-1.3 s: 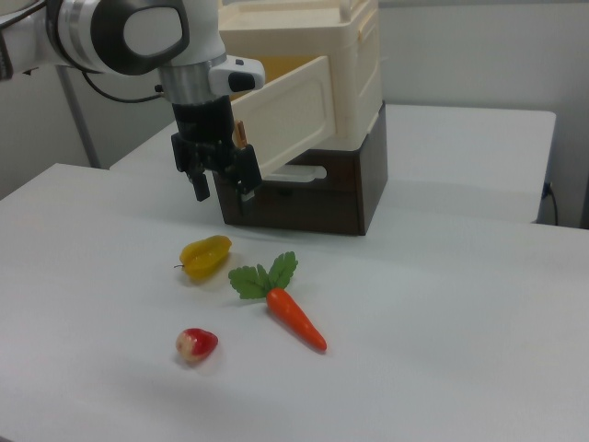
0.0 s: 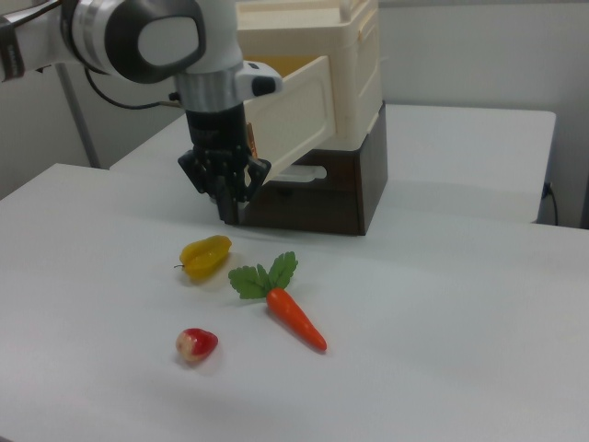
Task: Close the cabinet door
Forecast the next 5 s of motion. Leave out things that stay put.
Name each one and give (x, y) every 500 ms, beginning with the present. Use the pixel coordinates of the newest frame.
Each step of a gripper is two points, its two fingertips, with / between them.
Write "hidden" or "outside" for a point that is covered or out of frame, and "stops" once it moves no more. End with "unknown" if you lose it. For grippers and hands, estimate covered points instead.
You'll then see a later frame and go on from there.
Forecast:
cream cabinet door: (288, 121) (288, 121) (288, 121) (288, 121) (286, 120) (277, 115) (271, 110) (269, 104) (267, 98) stops
gripper: (242, 221)/(227, 218) (260, 198)/(260, 198) (286, 163)/(286, 163) (302, 153)/(301, 153) (292, 158)/(291, 158) (270, 159)/(270, 160) (248, 146)/(248, 146) (241, 135)/(241, 135) (247, 111)/(246, 111) (251, 108)/(250, 108) (250, 107)/(250, 107)

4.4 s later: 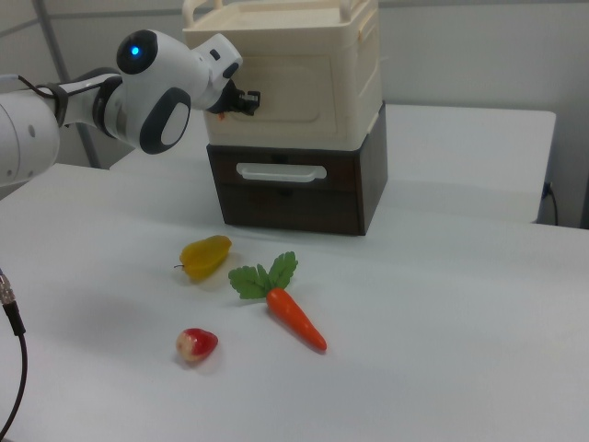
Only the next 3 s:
gripper: (252, 111)/(252, 111) (250, 106)/(250, 106) (245, 122)/(244, 122) (230, 165)/(225, 163) (203, 203)/(193, 199) (209, 214)/(165, 200) (215, 213)/(169, 205)

